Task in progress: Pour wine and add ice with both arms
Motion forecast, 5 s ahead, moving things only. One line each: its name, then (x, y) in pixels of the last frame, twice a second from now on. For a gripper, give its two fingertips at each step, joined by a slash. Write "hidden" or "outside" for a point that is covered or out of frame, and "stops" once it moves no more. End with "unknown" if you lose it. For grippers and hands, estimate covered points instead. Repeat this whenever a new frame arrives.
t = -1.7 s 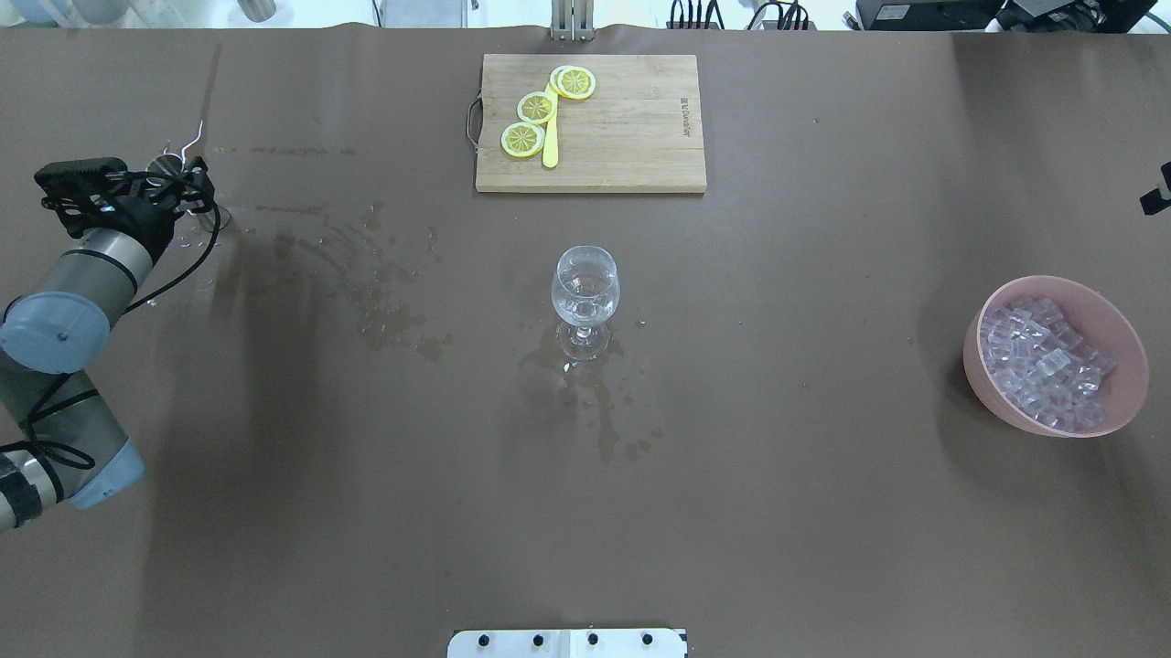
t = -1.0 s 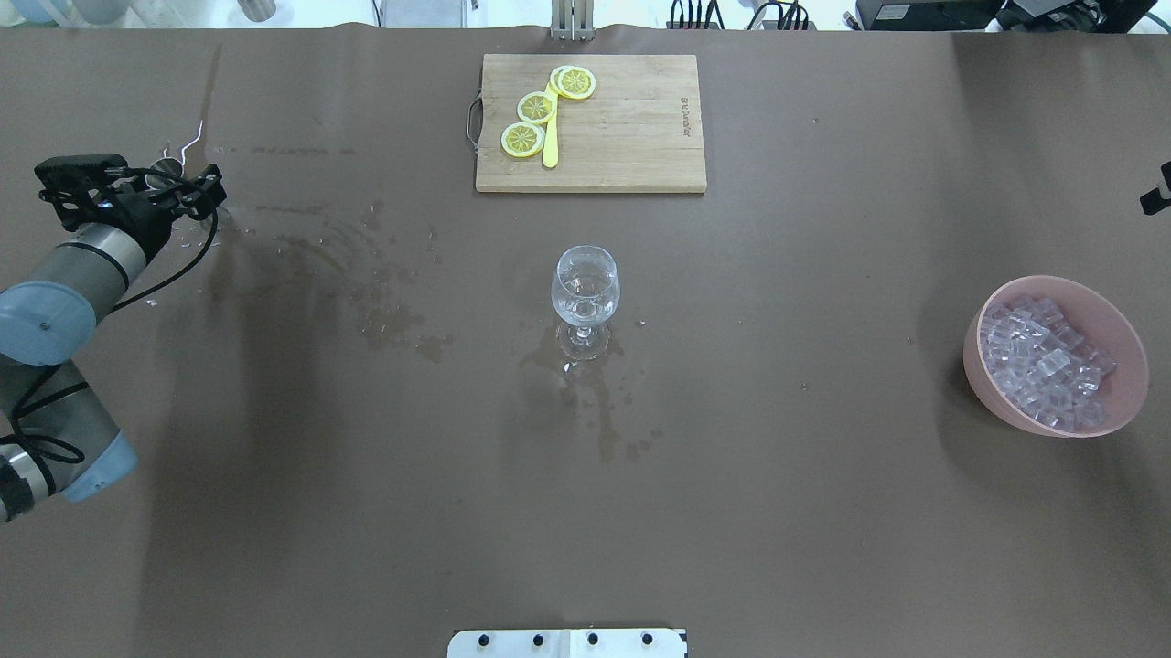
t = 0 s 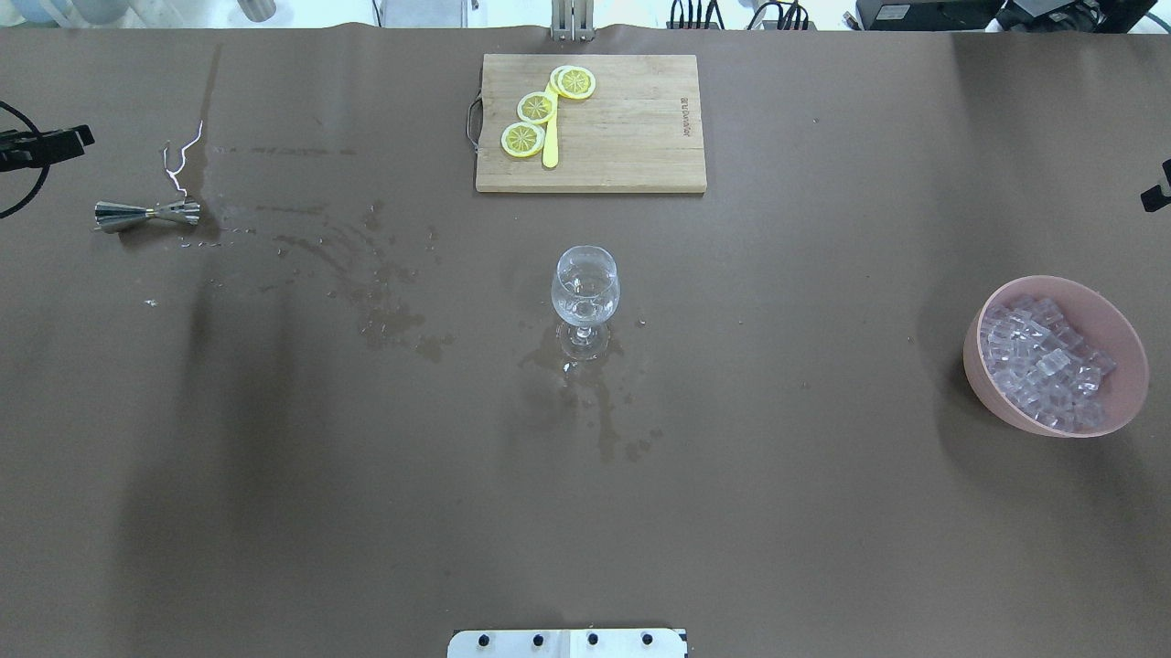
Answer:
clear ice cube: (1039, 367) (1039, 367) (1039, 367) (1039, 367) (1039, 367) (1039, 367) (1039, 367) (1039, 367) (1040, 366) (1044, 358) (1041, 315)
robot's right gripper: (1141, 208)/outside (1141, 207)/outside (1138, 206)/outside (1068, 240)/(1141, 239) (1026, 302)/(1098, 291) (1022, 349)/(1087, 327) (1020, 366)/(1080, 339) (1024, 366)/(1078, 341) (1031, 365)/(1066, 347) (1039, 356)/(1054, 348) (1045, 314)/(1061, 307)

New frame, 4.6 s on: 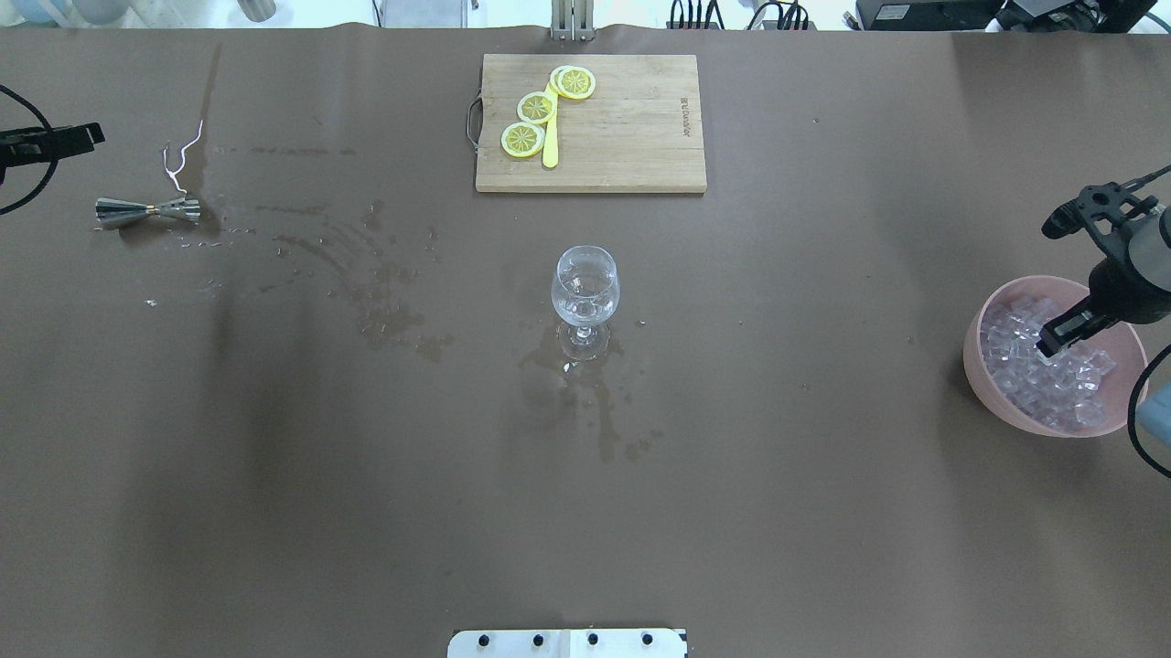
clear ice cube: (1045, 356) (1038, 301) (995, 243) (895, 204) (741, 221) (643, 253) (586, 275) (573, 273) (579, 283) stops
robot's left gripper: (36, 136)/(101, 133) (35, 139)/(100, 136) outside/(18, 88) outside outside outside outside outside outside outside outside
robot's right gripper: (1040, 349)/(1055, 341) (1044, 299)/(1059, 292) (993, 231)/(1010, 227) (893, 192)/(911, 192) (730, 208)/(751, 211) (635, 259)/(656, 263) (591, 271)/(612, 274) (584, 265)/(605, 268) (586, 256)/(610, 260) (574, 231)/(646, 244) (637, 206)/(718, 214)

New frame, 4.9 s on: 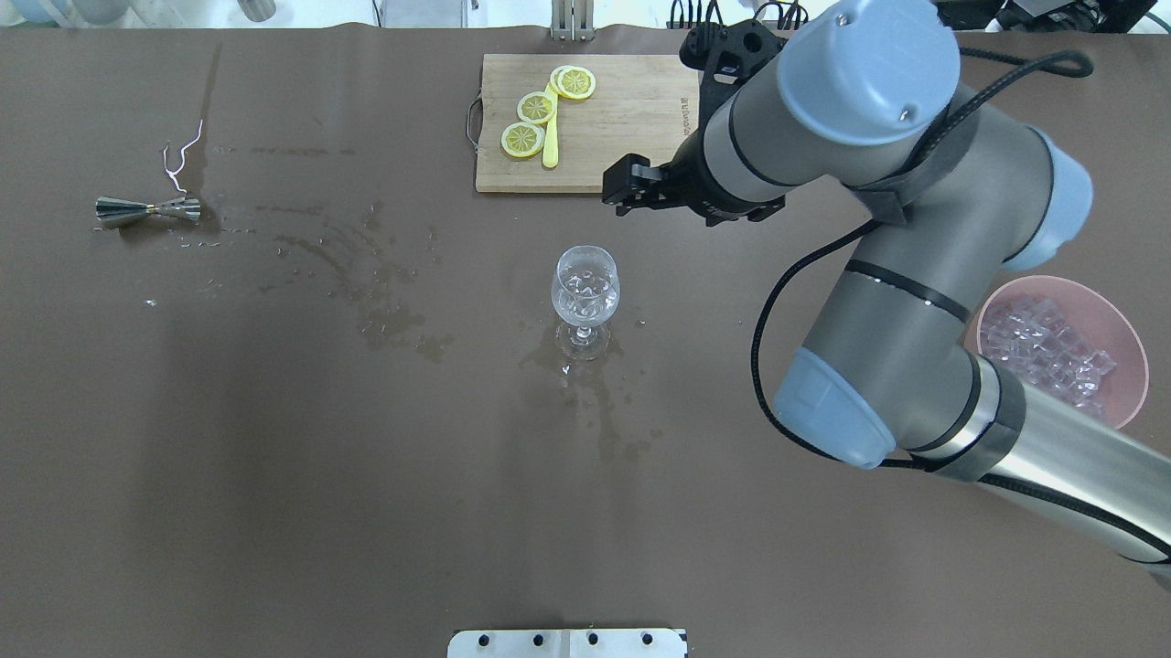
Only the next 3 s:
robot's right gripper: (621, 210)/(702, 219) (774, 201)/(852, 194) (1009, 174)/(1087, 151) outside outside outside outside

